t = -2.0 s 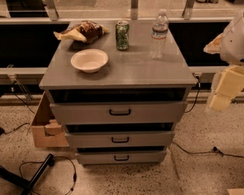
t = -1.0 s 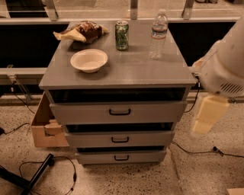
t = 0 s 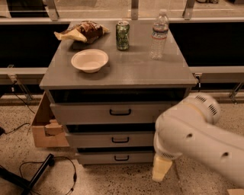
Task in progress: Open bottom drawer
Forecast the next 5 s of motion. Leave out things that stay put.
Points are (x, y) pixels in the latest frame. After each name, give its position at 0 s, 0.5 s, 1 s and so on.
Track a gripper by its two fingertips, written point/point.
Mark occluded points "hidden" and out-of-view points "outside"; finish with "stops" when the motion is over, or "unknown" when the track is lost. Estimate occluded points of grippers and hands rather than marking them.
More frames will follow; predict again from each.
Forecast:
robot gripper with yellow fingers: (157, 182)/(154, 174) (151, 193)/(149, 187) (149, 193)/(148, 190) (148, 193)/(147, 189) (150, 193)/(148, 188) (153, 192)/(151, 186) (156, 190)/(155, 184) (151, 187)/(150, 182) (146, 184)/(146, 178) (144, 182)/(144, 177) (142, 181)/(142, 175)

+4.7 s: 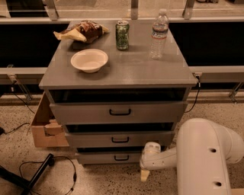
grey drawer with black handle: (121, 156) (121, 156) (121, 156) (121, 156) (121, 157) (121, 159) (121, 161) stops
robot gripper with yellow fingers: (143, 182)/(143, 176) (142, 181)/(142, 175) (141, 181)/(141, 174) (140, 175)/(140, 168) (141, 168)/(141, 160) (143, 168)/(143, 161) (146, 168)/(145, 161) (145, 175)/(145, 167) (146, 170)/(146, 164) (146, 177)/(146, 170) (146, 184)/(146, 176)

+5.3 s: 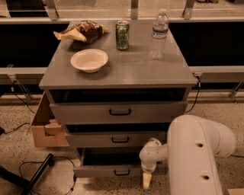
grey drawer with black handle: (121, 163) (121, 163) (121, 163) (121, 163) (121, 163) (121, 167) (121, 173) stops
robot gripper with yellow fingers: (146, 189)/(146, 181) (147, 193)/(147, 186) (147, 193)/(147, 186) (147, 193)/(147, 185) (146, 192)/(146, 183) (148, 190)/(148, 181) (150, 193)/(149, 185) (150, 193)/(149, 186) (150, 193)/(150, 189) (151, 193)/(151, 192) (152, 193)/(152, 193)

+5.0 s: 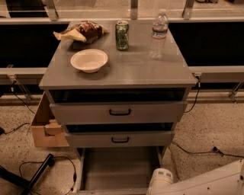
robot gripper with yellow fingers: (152, 193)/(152, 193) (147, 193)/(147, 191) (142, 185)/(142, 178) (141, 179)/(141, 173) (142, 178)/(142, 172) (144, 180)/(144, 175) (150, 185)/(150, 179) (159, 193)/(158, 191) (167, 193)/(166, 193) (161, 193)/(161, 193) (157, 193)/(157, 193)

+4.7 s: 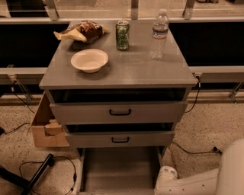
robot gripper with yellow fingers: (159, 193)/(159, 193) (157, 193)/(156, 192) (154, 193)/(154, 189) (153, 193)/(153, 187) (152, 192)/(152, 185) (152, 193)/(152, 185) (152, 193)/(152, 188) (152, 193)/(152, 190) (151, 193)/(150, 191) (149, 188)/(149, 184) (148, 182)/(148, 176)

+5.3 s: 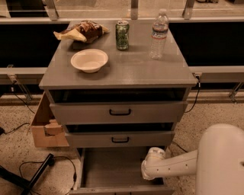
grey drawer with black handle: (121, 173) (121, 173) (121, 173) (121, 174) (122, 176) (122, 178) stops
robot gripper with yellow fingers: (147, 177)/(147, 171) (147, 181)/(147, 175) (147, 185)/(147, 179) (148, 187)/(148, 181) (151, 192)/(151, 186) (154, 193)/(154, 191) stops

